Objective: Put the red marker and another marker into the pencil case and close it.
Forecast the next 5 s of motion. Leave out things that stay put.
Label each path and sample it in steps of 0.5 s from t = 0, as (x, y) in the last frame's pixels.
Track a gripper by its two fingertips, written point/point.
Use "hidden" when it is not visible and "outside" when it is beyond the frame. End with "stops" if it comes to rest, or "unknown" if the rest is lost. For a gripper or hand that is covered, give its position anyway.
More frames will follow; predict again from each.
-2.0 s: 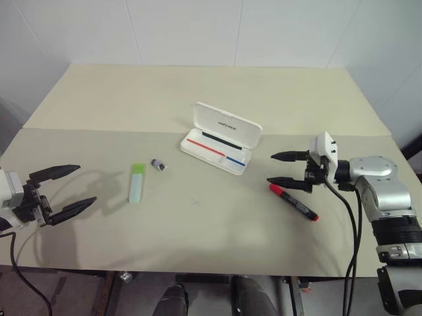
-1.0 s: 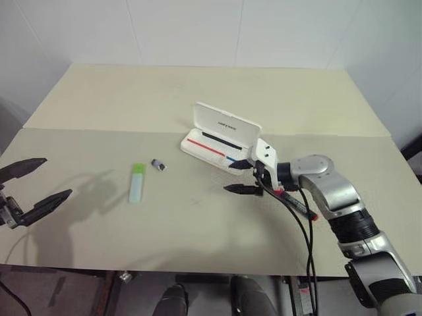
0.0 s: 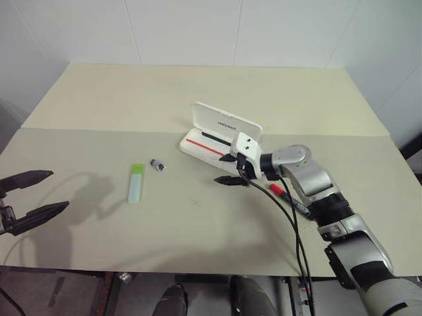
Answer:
white pencil case: (221, 140) (219, 140) (212, 141) (201, 140) (196, 161) (197, 180) (198, 186) (199, 185) (201, 183) stops
left gripper: (53, 172)/(69, 203) (57, 174)/(73, 205) (55, 174)/(73, 206) (58, 170)/(76, 201) (72, 175)/(87, 207) (83, 189)/(93, 224) (83, 193)/(91, 230) (86, 194)/(92, 231) (89, 190)/(96, 227) (96, 180)/(102, 220) (108, 177)/(112, 218)
right gripper: (219, 159)/(214, 180) (227, 165)/(221, 182) (223, 168)/(220, 176) (218, 169)/(215, 175) (218, 191)/(216, 197) (220, 205)/(220, 210) (222, 211)/(222, 215) (222, 206)/(223, 219) (229, 193)/(230, 220) (248, 180)/(247, 206) (262, 176)/(260, 198)

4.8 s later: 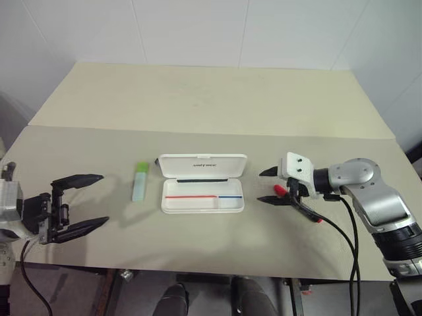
red and black marker: (293, 202) (294, 200) (295, 198) (286, 191) (257, 181) (216, 187) (199, 186) (196, 187) (195, 189) (198, 189) (200, 189)
left gripper: (104, 176)/(109, 217) (114, 179)/(117, 219) (124, 182)/(124, 221) (124, 179)/(124, 217) (111, 172)/(114, 207) (104, 174)/(109, 211) (104, 176)/(109, 213) (106, 172)/(117, 204) (108, 167)/(126, 192) (119, 165)/(142, 178) (130, 169)/(152, 174)
right gripper: (258, 174)/(257, 199) (267, 178)/(265, 196) (275, 182)/(272, 193) (269, 179)/(266, 188) (240, 171)/(238, 181) (199, 179)/(198, 189) (182, 180)/(181, 189) (192, 175)/(193, 192) (208, 169)/(211, 196) (223, 167)/(226, 197) (229, 166)/(231, 194)

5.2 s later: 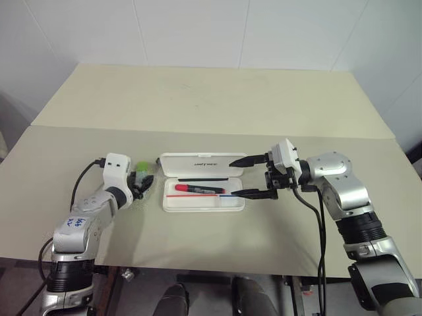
green highlighter: (140, 180) (138, 178) (150, 182) (168, 188) (182, 189) (190, 195) (197, 200) stops
left gripper: (133, 172)/(153, 176) (134, 173)/(146, 174) (148, 176)/(157, 182) (168, 181)/(173, 192) (184, 181)/(187, 196) (191, 183)/(195, 201) (199, 185)/(203, 206) (206, 177)/(210, 206) (177, 117)/(198, 145) (107, 99)/(143, 101) (126, 131)/(156, 130)
right gripper: (229, 165)/(231, 193) (230, 160)/(231, 188) (243, 161)/(243, 188) (256, 164)/(256, 190) (264, 167)/(264, 193) (267, 167)/(267, 193) (270, 166)/(269, 192) (271, 165)/(269, 191) (268, 165)/(266, 190) (271, 154)/(268, 179) (282, 135)/(279, 160)

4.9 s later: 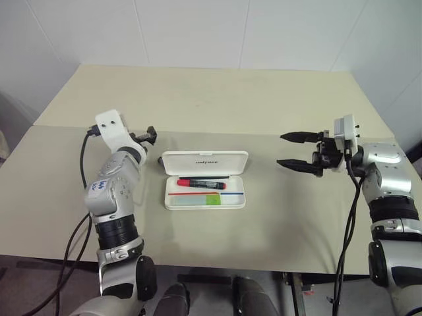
small purple eraser: (158, 165) hidden hidden (166, 163) (166, 163) (167, 160) (160, 160) (135, 118) (181, 130) (236, 161) (238, 188)
left gripper: (122, 128)/(152, 127) (141, 144)/(169, 142) (144, 150)/(173, 147) (143, 154)/(172, 149) (144, 157)/(170, 154) (154, 159)/(169, 157) (154, 159)/(164, 157) (129, 111)/(138, 113) (181, 121)/(188, 125) (245, 151)/(249, 157) (245, 180)/(249, 185)
right gripper: (280, 136)/(276, 161) (294, 129)/(291, 154) (294, 131)/(291, 156) (285, 132)/(282, 157) (280, 133)/(278, 157) (277, 134)/(275, 158) (276, 133)/(273, 157) (279, 135)/(276, 159) (293, 146)/(292, 172) (306, 166)/(309, 194) (312, 166)/(314, 196)

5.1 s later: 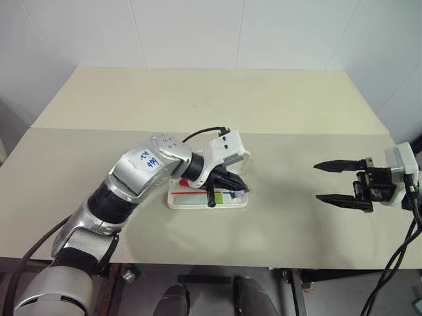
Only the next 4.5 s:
white pencil case: (209, 180) (209, 180) (209, 180) (209, 180) (209, 180) (209, 180) (207, 183) (206, 191) stops
left gripper: (245, 186)/(249, 191) (241, 184)/(245, 190) (239, 177)/(246, 201) (249, 123)/(260, 158) (194, 107)/(197, 113) (154, 115)/(155, 117) (184, 152)/(184, 155) (187, 181)/(187, 184) (185, 182)/(185, 185) (186, 161)/(186, 164)
right gripper: (313, 167)/(315, 196) (310, 172)/(311, 201) (307, 171)/(307, 200) (305, 167)/(305, 194) (301, 153)/(299, 178) (297, 154)/(295, 180) (298, 152)/(296, 177) (303, 149)/(302, 174) (298, 151)/(297, 176) (295, 149)/(292, 174)

